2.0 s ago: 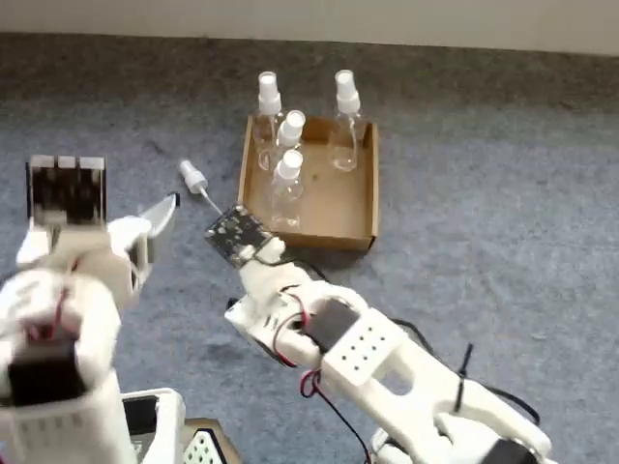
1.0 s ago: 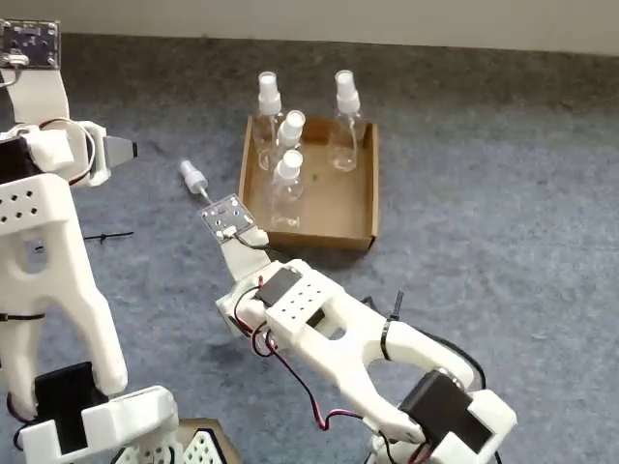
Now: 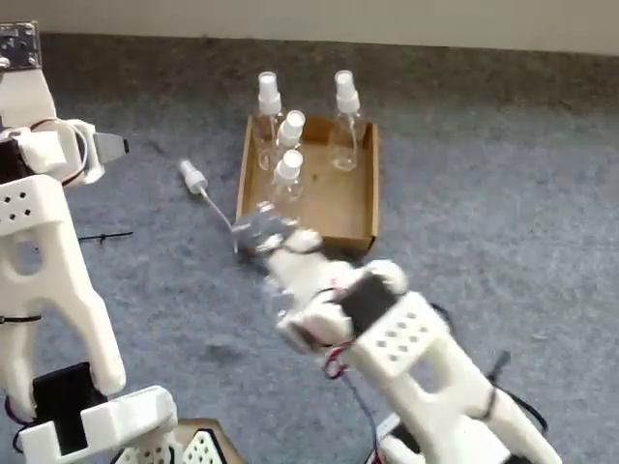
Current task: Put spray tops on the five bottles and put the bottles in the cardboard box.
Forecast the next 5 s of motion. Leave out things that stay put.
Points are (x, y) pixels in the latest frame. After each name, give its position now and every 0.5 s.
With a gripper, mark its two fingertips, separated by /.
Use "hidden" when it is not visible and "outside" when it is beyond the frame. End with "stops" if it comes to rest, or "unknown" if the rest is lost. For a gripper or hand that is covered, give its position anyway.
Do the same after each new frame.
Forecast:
clear plastic bottle: (293, 312) (388, 283) (441, 267) (436, 269) (439, 267) (451, 272) (466, 279) (465, 278) (447, 277) (451, 309) (455, 311)
white spray top with tube: (202, 192) (202, 192) (202, 192) (202, 192) (196, 196) (174, 199) (157, 199) stops
left gripper: (55, 156)/(128, 145) (119, 155)/(175, 141) (164, 165)/(207, 149) (175, 179)/(211, 167) (175, 179)/(203, 171) (162, 177)/(181, 175) (150, 179)/(169, 180) stops
right gripper: (281, 321)/(310, 296) (373, 285)/(408, 273) (424, 264)/(462, 261) (420, 266)/(457, 263) (422, 264)/(459, 262) (432, 265)/(469, 266) (442, 268)/(482, 272) (446, 263)/(486, 268) (433, 242)/(474, 245) (421, 277)/(464, 281) (430, 276)/(474, 283)

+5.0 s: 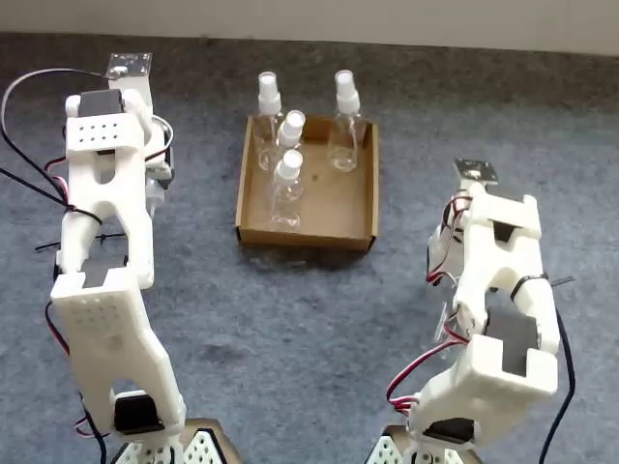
clear plastic bottle: (455, 311) (451, 313) (451, 313) (451, 313) (450, 313) (449, 312) (458, 287) (450, 257) (338, 257) (306, 283) (303, 282)
white spray top with tube: (155, 200) (155, 200) (155, 200) (155, 200) (155, 200) (154, 200) (138, 173) (122, 143) (161, 178) (192, 180) (303, 162)
left gripper: (148, 182)/(167, 183) (148, 182)/(167, 183) (148, 182)/(167, 183) (148, 182)/(167, 183) (148, 182)/(167, 183) (147, 182)/(167, 183) (130, 150)/(152, 150) (108, 101)/(140, 98) (150, 144)/(187, 151) (179, 157)/(223, 167) (294, 135)/(330, 153)
right gripper: (430, 276)/(474, 283) (425, 300)/(471, 304) (424, 304)/(471, 308) (430, 288)/(476, 294) (431, 285)/(477, 291) (431, 291)/(473, 297) (436, 268)/(477, 273) (425, 230)/(469, 228) (311, 260)/(352, 239) (281, 290)/(318, 256) (277, 289)/(315, 253)

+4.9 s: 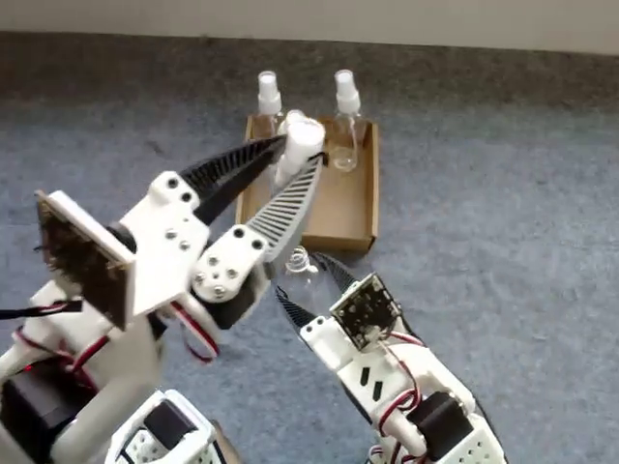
clear plastic bottle: (303, 282) (305, 282) (305, 282) (305, 282) (322, 269) (336, 255) (342, 252) (346, 246) (354, 239) (376, 218) (382, 190)
white spray top with tube: (295, 163) (334, 156) (341, 159) (348, 163) (348, 163) (348, 175) (351, 195) (362, 190) (374, 187) (395, 173) (398, 143)
left gripper: (286, 137)/(323, 155) (327, 127)/(360, 145) (334, 131)/(367, 149) (341, 136)/(374, 154) (342, 135)/(375, 153) (344, 148)/(374, 165) (346, 175)/(376, 192) (332, 166)/(371, 186) (275, 147)/(322, 166) (176, 165)/(222, 170) (147, 189)/(183, 185)
right gripper: (276, 287)/(314, 253) (280, 299)/(317, 254) (281, 300)/(319, 255) (282, 301)/(320, 255) (300, 280)/(343, 237) (320, 260)/(364, 214) (327, 262)/(374, 210) (331, 249)/(382, 206) (336, 227)/(389, 200) (357, 199)/(412, 182) (362, 172)/(414, 156)

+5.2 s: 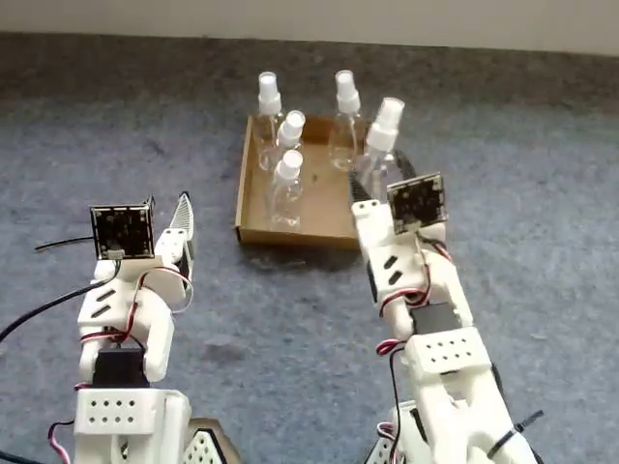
clear plastic bottle: (374, 185) (370, 181) (361, 194) (355, 181) (349, 170) (349, 181) (351, 188) (354, 185) (356, 183) (356, 180) (335, 186)
white spray top with tube: (383, 136) (367, 132) (372, 148) (371, 134) (362, 124) (356, 139) (357, 147) (361, 146) (368, 144) (385, 141) (394, 144)
right gripper: (352, 171)/(399, 152) (340, 157)/(388, 138) (340, 173)/(387, 159) (336, 159)/(384, 147) (329, 149)/(376, 138) (327, 161)/(371, 148) (330, 171)/(372, 157) (333, 168)/(376, 155) (336, 168)/(383, 154) (337, 166)/(395, 153) (340, 164)/(400, 151)

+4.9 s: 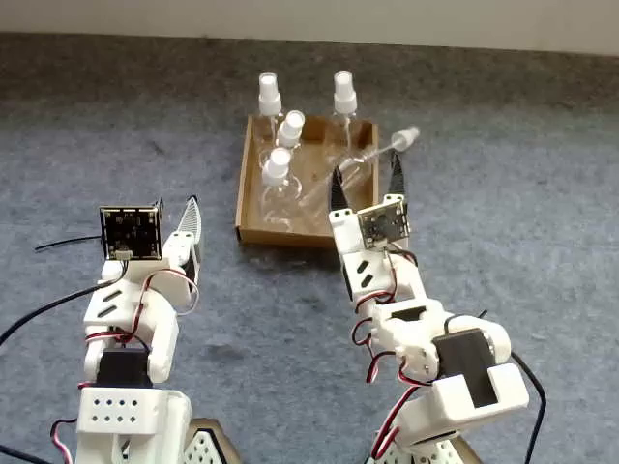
left gripper: (161, 199)/(193, 196) (161, 199)/(193, 196) (161, 199)/(193, 196) (161, 199)/(193, 196) (161, 199)/(193, 196) (167, 224)/(200, 221) stops
right gripper: (337, 166)/(396, 153) (355, 155)/(416, 142) (419, 142)/(431, 143) (418, 164)/(430, 165) (417, 187)/(428, 188) (421, 225)/(432, 225) (406, 276)/(419, 274) stops

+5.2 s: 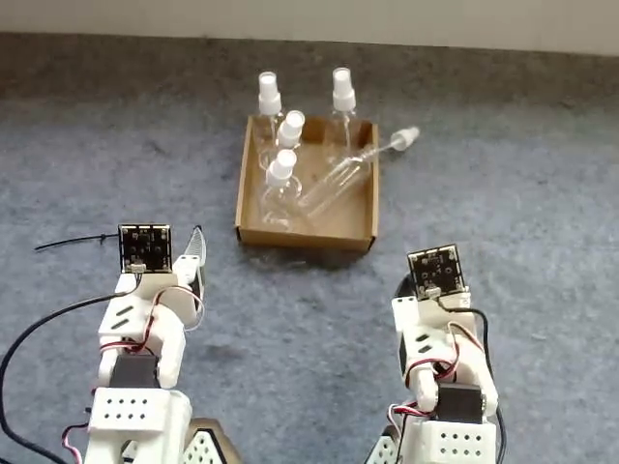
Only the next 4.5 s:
right gripper: (406, 276)/(419, 274) (421, 245)/(433, 244) (384, 198)/(404, 194) (361, 188)/(385, 192) (337, 177)/(366, 189) (329, 172)/(361, 189) (326, 175)/(357, 193) stops

